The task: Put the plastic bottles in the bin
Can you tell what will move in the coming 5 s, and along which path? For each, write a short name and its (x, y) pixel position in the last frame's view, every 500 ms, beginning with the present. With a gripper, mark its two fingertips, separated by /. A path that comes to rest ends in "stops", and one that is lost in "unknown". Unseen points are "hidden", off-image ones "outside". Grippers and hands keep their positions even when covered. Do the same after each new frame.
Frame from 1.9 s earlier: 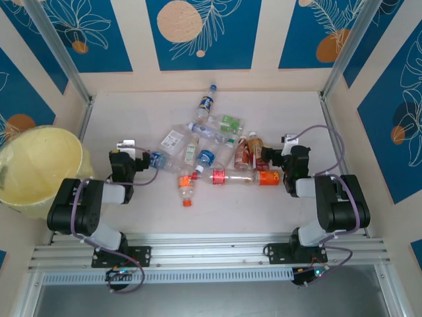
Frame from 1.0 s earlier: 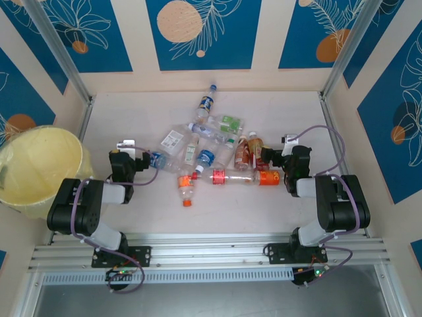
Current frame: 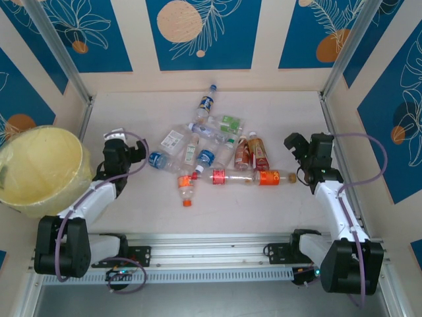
orange-label juice bottle: (274, 178) (274, 178) (274, 178) (275, 177) (272, 162) (244, 154) (226, 148) (205, 142) (156, 133) (108, 123) (79, 118)
robot's left gripper: (119, 147)/(141, 142) (132, 151)/(152, 144) (141, 152)/(160, 146) (162, 145)/(181, 143) (188, 143)/(204, 147) (215, 148)/(228, 161) (218, 151)/(229, 160) (218, 148)/(227, 155) (189, 137)/(202, 141) (123, 112)/(142, 113) (45, 137)/(66, 129)
robot's right gripper: (292, 139)/(307, 156) (289, 162)/(293, 185) (285, 165)/(286, 184) (285, 170)/(287, 181) (284, 148)/(290, 156) (241, 137)/(250, 140) (224, 135)/(232, 138) (222, 131)/(237, 136) (246, 123)/(264, 128) (253, 128)/(271, 135) (250, 122)/(268, 128)

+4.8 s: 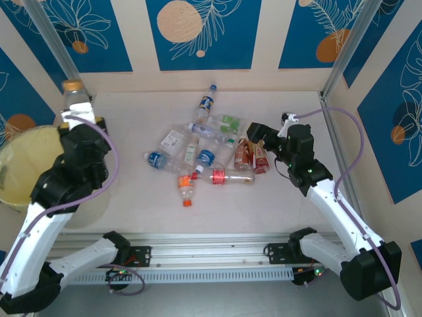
red and gold tea bottle: (258, 153) (258, 153) (258, 153) (258, 153) (258, 153) (258, 153) (258, 153) (258, 153) (259, 153) (259, 151) (252, 146)
bin with yellow liner: (46, 172) (47, 173) (47, 173) (52, 172) (56, 171) stops
robot's left gripper: (71, 123)/(92, 119) (39, 149)/(57, 141) (52, 172)/(66, 162) (62, 158)/(75, 145) (65, 153)/(79, 137) (61, 142)/(84, 123) (108, 123)/(128, 114) (145, 123)/(160, 121) (153, 126)/(169, 123) (163, 132)/(180, 129) (180, 141)/(198, 141)
robot's right gripper: (252, 125)/(270, 132) (248, 123)/(267, 128) (249, 123)/(267, 129) (250, 124)/(268, 130) (250, 125)/(268, 131) (253, 133)/(272, 143) (257, 147)/(275, 156) (249, 145)/(268, 149) (249, 148)/(267, 150) (255, 147)/(270, 149) (259, 141)/(273, 143)

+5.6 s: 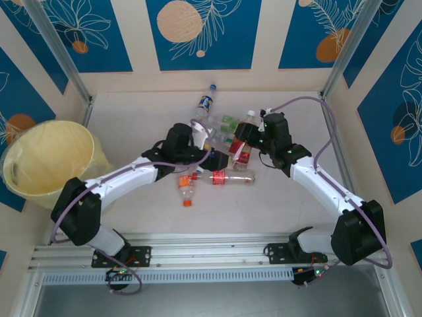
red and gold tea bottle: (243, 140) (230, 141) (231, 140) (226, 137) (199, 129) (172, 120) (127, 111) (64, 120) (38, 138) (36, 149) (38, 154)
robot's left gripper: (215, 150)/(230, 159) (224, 150)/(236, 158) (225, 149)/(236, 156) (219, 147)/(230, 154) (202, 138)/(215, 144) (169, 128)/(185, 135) (122, 119)/(143, 123) (55, 131)/(78, 125) (37, 156)/(56, 145) (36, 169)/(55, 159) (46, 170)/(70, 157)
robot's right gripper: (239, 129)/(251, 133) (225, 131)/(236, 135) (224, 129)/(238, 134) (229, 124)/(245, 132) (245, 127)/(261, 135) (247, 130)/(265, 140) (244, 127)/(261, 136) (240, 123)/(258, 133) (237, 120)/(255, 129) stops

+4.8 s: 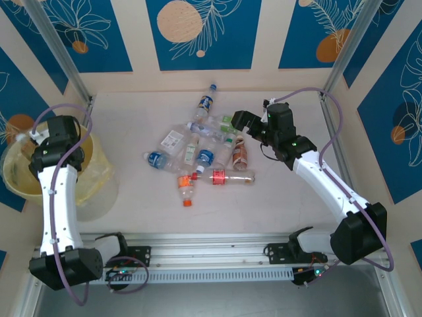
brown coffee bottle: (240, 154) (240, 154) (240, 154) (240, 154) (240, 154) (240, 154) (241, 154) (243, 152) (241, 145) (227, 142) (208, 144)
robot's left gripper: (41, 171)/(63, 160) (52, 165)/(76, 151) (62, 151)/(87, 134) (66, 141)/(91, 126) (115, 125)/(134, 119) (153, 124)/(172, 123) (151, 122)/(172, 121) (151, 123)/(172, 121) (158, 126)/(177, 123) (185, 133)/(202, 130) (195, 131)/(209, 127)
robot's right gripper: (235, 118)/(255, 126) (235, 118)/(255, 126) (237, 125)/(257, 134) (238, 140)/(258, 147) (234, 152)/(254, 157) (233, 158)/(251, 162) (233, 160)/(249, 162) (237, 161)/(251, 162) (240, 154)/(253, 155) (222, 152)/(234, 152) (203, 159)/(212, 156)

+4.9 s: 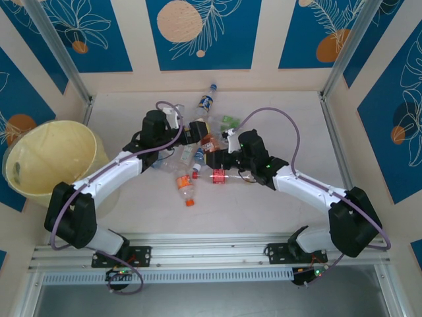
brown coffee bottle: (209, 143) (205, 146) (201, 149) (197, 151) (188, 150) (171, 143) (130, 139) (92, 137) (61, 141) hidden hidden
robot's left gripper: (194, 132)/(209, 128) (197, 129)/(204, 126) (199, 130)/(204, 128) (193, 130)/(199, 128) (181, 125)/(187, 124) (160, 116)/(166, 115) (118, 107)/(127, 106) (69, 111)/(81, 108) (31, 127)/(44, 120) (23, 154)/(32, 147) (18, 175)/(34, 157)
robot's right gripper: (205, 157)/(215, 154) (201, 161)/(210, 158) (198, 164)/(210, 159) (205, 158)/(219, 151) (228, 146)/(247, 147) (239, 145)/(258, 153) (238, 144)/(257, 152) (236, 142)/(255, 150) (236, 142)/(255, 151) (234, 140)/(253, 148) (232, 141)/(251, 148)

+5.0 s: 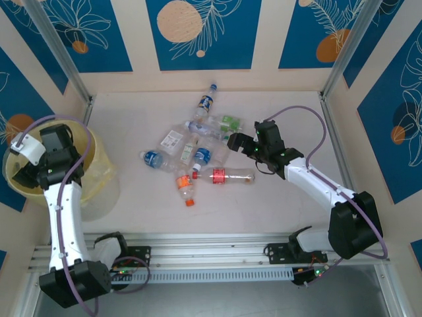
blue-label water bottle: (160, 161) (160, 161) (160, 161) (160, 161) (160, 161) (160, 161) (160, 162) (161, 155) (164, 131) (152, 106) (107, 103)
robot's left gripper: (18, 175)/(33, 157) (22, 161)/(45, 137) (72, 117)/(101, 102) (147, 112)/(175, 107) (150, 143)/(170, 129) (152, 161)/(167, 145) (155, 168)/(166, 155) (158, 166)/(167, 157) (163, 135)/(174, 131) (153, 114)/(166, 115) (102, 106)/(119, 107)
robot's right gripper: (232, 141)/(251, 148) (232, 142)/(252, 149) (234, 142)/(254, 148) (242, 145)/(262, 152) (243, 146)/(263, 153) (244, 147)/(264, 154) (245, 149)/(265, 155) (245, 150)/(265, 157) (245, 149)/(265, 156) (244, 146)/(265, 150) (246, 148)/(267, 151)

